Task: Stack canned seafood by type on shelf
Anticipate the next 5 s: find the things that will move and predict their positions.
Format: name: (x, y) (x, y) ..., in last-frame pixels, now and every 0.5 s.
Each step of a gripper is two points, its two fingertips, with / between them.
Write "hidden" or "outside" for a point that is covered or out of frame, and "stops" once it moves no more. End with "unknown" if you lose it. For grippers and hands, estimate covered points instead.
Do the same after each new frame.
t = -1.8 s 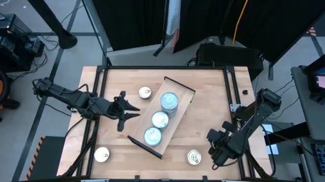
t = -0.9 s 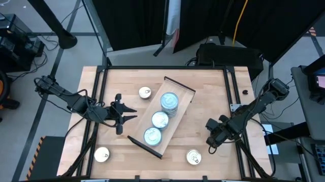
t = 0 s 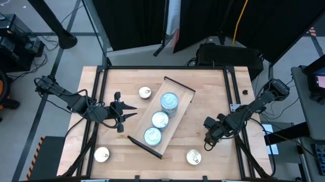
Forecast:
robot's right gripper: (211, 132)/(211, 132) (210, 132)/(210, 132) (209, 131)/(209, 131) (208, 131)/(208, 131) (208, 130)/(208, 130) (205, 129)/(205, 129) (201, 128)/(201, 128) (214, 137)/(212, 132) (216, 140)/(209, 131) (216, 136)/(210, 130) (212, 138)/(208, 133)

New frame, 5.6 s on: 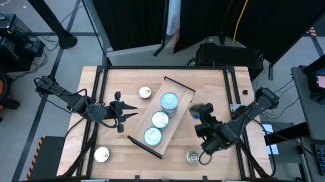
small tuna can with blue label: (197, 111) (187, 100) (185, 100) (185, 100) (185, 100) (184, 99) (183, 98) stops
robot's left gripper: (138, 108)/(138, 113) (138, 108)/(138, 113) (138, 108)/(138, 113) (138, 108)/(138, 113) (138, 108)/(138, 113) (135, 98)/(137, 102) (135, 93)/(137, 96) (132, 84)/(134, 87) (138, 88)/(138, 88) (139, 94)/(139, 94) (137, 94)/(137, 94)
robot's right gripper: (200, 115)/(198, 110) (190, 104)/(188, 98) (186, 104)/(185, 97) (185, 108)/(184, 96) (189, 109)/(190, 97) (196, 108)/(197, 102) (188, 103)/(188, 102) (192, 105)/(192, 105) (197, 116)/(197, 116) stops

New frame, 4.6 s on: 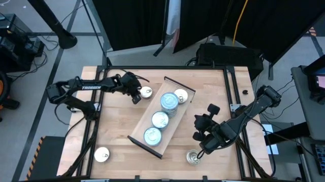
small tuna can with blue label: (146, 93) (139, 94) (138, 95) (138, 96) (138, 98) (138, 100) hidden hidden (138, 79) (144, 88) (152, 101)
robot's left gripper: (140, 93)/(140, 93) (135, 95)/(135, 95) (128, 96)/(128, 96) (132, 91)/(131, 97) (138, 94)/(134, 99) (142, 94)/(133, 101) (143, 97)/(134, 102) (140, 94)/(135, 97) (134, 83)/(132, 90) (135, 66)/(136, 76) (152, 93)/(150, 97)
robot's right gripper: (196, 115)/(196, 115) (195, 115)/(195, 115) (195, 116)/(195, 116) (193, 118)/(193, 118) (193, 119)/(193, 119) (193, 120)/(193, 119) (193, 120)/(193, 120) (192, 121)/(192, 121) (187, 113)/(187, 113) (179, 111)/(180, 110) (167, 116)/(165, 118)

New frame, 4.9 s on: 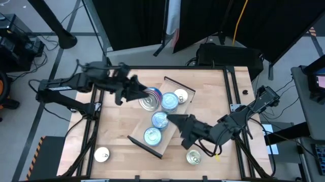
small tuna can with blue label: (151, 99) (155, 108) (155, 113) (161, 113) (184, 106) (200, 92) (188, 93) (184, 94) (182, 94) stops
robot's left gripper: (150, 89)/(147, 94) (156, 101)/(154, 104) (157, 103)/(155, 106) (158, 93)/(155, 99) (128, 71)/(125, 82) (134, 90)/(134, 101) (134, 94)/(135, 105) (134, 96)/(134, 107) (134, 95)/(134, 107) (133, 97)/(133, 109) (134, 122)/(131, 134)
robot's right gripper: (169, 115)/(167, 115) (162, 112)/(155, 118) (158, 111)/(154, 115) (159, 112)/(155, 115) (185, 106)/(187, 103) (199, 95)/(198, 89) (188, 96)/(187, 91) (184, 97)/(182, 91) (184, 101)/(180, 91) (188, 105)/(186, 93) (200, 152)/(198, 141)

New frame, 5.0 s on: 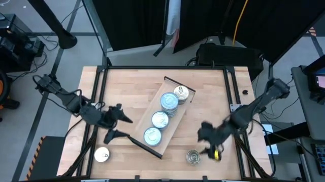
small tuna can with blue label: (193, 157) (193, 157) (194, 157) (194, 157) (196, 157) (200, 159) (202, 160) (202, 159) (202, 158) hidden (188, 123)
robot's right gripper: (200, 152)/(198, 141) (200, 165)/(200, 163) (201, 158)/(201, 158) (202, 157)/(202, 157) (208, 154)/(208, 154) (218, 163)/(218, 162) (204, 175)/(212, 169) (197, 162)/(209, 155) (199, 160)/(209, 154) (203, 149)/(207, 145) (191, 121)/(193, 114)

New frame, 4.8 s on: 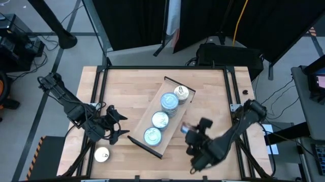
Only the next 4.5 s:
small tuna can with blue label: (188, 129) (187, 112) (187, 95) (182, 91) stops
robot's left gripper: (128, 119)/(130, 131) (128, 121)/(129, 133) (128, 120)/(130, 131) (128, 120)/(130, 131) (128, 119)/(130, 131) (127, 120)/(129, 132) (126, 123)/(128, 135) (122, 137)/(123, 148) (105, 156)/(105, 157) (104, 146)/(104, 146)
robot's right gripper: (191, 133)/(194, 127) (197, 100)/(200, 93) (191, 94)/(191, 87) (186, 92)/(185, 85) (185, 95)/(184, 84) (186, 97)/(185, 84) (185, 97)/(184, 85) (191, 100)/(192, 87) (196, 113)/(201, 101) (194, 121)/(199, 108)

